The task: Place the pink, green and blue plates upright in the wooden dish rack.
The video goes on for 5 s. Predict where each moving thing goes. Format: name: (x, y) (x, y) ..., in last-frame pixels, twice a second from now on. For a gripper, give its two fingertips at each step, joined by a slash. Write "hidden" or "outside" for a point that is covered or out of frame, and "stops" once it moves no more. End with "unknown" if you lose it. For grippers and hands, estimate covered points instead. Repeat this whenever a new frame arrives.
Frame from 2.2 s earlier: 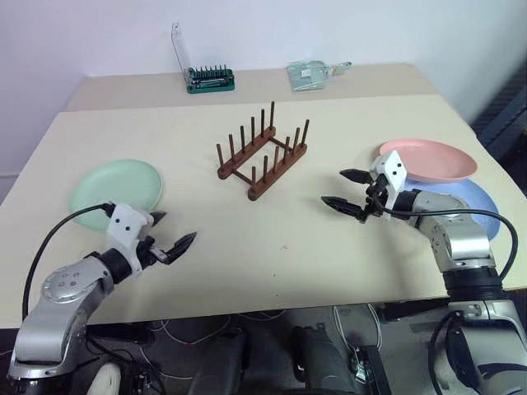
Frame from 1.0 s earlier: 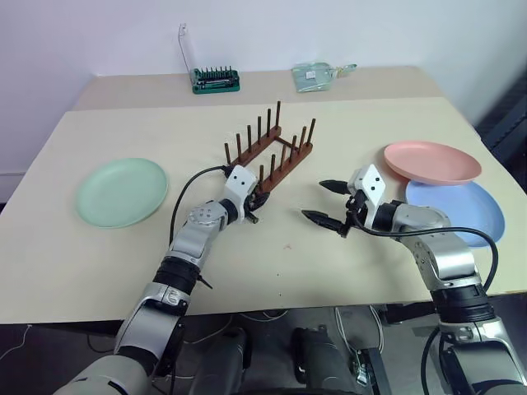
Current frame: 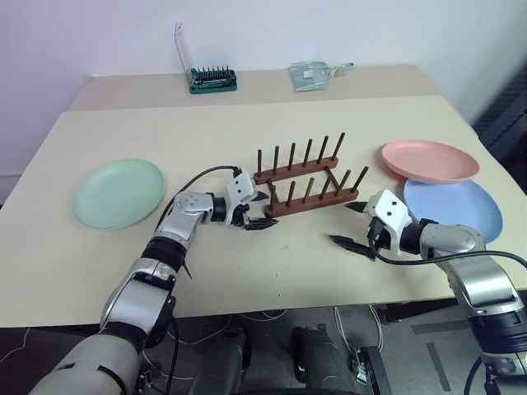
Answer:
wooden dish rack: (306, 179) (304, 173) (301, 165) (302, 162) stops
pink plate: (429, 160) (429, 160) (429, 160) (429, 160) (429, 157) (401, 115) (358, 63) (360, 99) (353, 128) stops
left gripper: (269, 197)/(278, 221) (262, 195)/(269, 209) (264, 188)/(268, 193) (284, 199)/(286, 202) (310, 217)/(311, 221) (300, 215)/(302, 218) (293, 208)/(295, 210) (291, 207)/(292, 209) (269, 180)/(280, 188) (188, 160)/(205, 173) (98, 200)/(100, 205)
right gripper: (344, 205)/(328, 235) (342, 198)/(332, 213) (333, 188)/(329, 194) (364, 181)/(359, 188) (415, 171)/(409, 182) (397, 130)/(394, 135) (361, 70)/(356, 73) (362, 94)/(356, 96) (372, 79)/(352, 95) (355, 57)/(322, 97) (277, 114)/(262, 162)

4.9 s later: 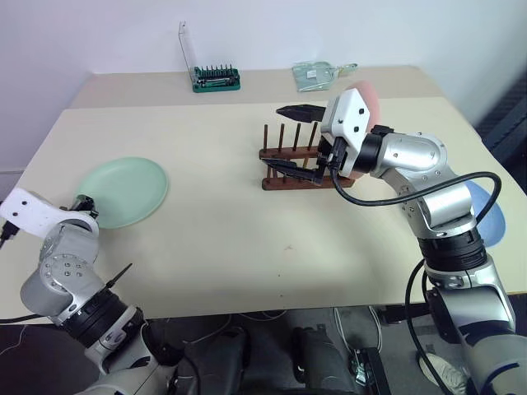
green plate: (119, 194) (158, 154) (207, 104) (239, 81) (268, 65) (296, 49) (307, 74) (309, 108) (310, 129) stops
left gripper: (92, 199)/(94, 207) (129, 162)/(131, 167) (167, 114)/(170, 119) (188, 110)/(194, 117) (198, 138)/(210, 149) (208, 166)/(227, 181) (230, 185)/(250, 204) (233, 187)/(254, 205) (239, 189)/(259, 207) (250, 193)/(269, 212) (255, 192)/(273, 212)
right gripper: (276, 110)/(259, 159) (266, 116)/(256, 163) (252, 118)/(248, 165) (255, 106)/(253, 145) (278, 81)/(273, 105) (301, 57)/(293, 65) (310, 75)/(299, 78) (318, 91)/(301, 98) (345, 107)/(324, 121) (417, 174)/(397, 191) (413, 198)/(394, 212)

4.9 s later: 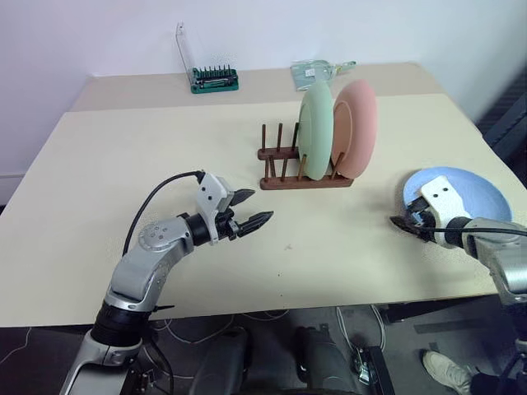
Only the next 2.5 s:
blue plate: (457, 204) (446, 171) (310, 46) (263, 85) (266, 127) (270, 131)
left gripper: (255, 192)/(273, 211) (252, 193)/(271, 213) (233, 194)/(253, 212) (217, 198)/(236, 215) stops
right gripper: (412, 202)/(390, 218) (418, 183)/(414, 188) (305, 30)/(298, 32) (263, 53)/(257, 56) (265, 81)/(256, 85) (335, 54)/(310, 81)

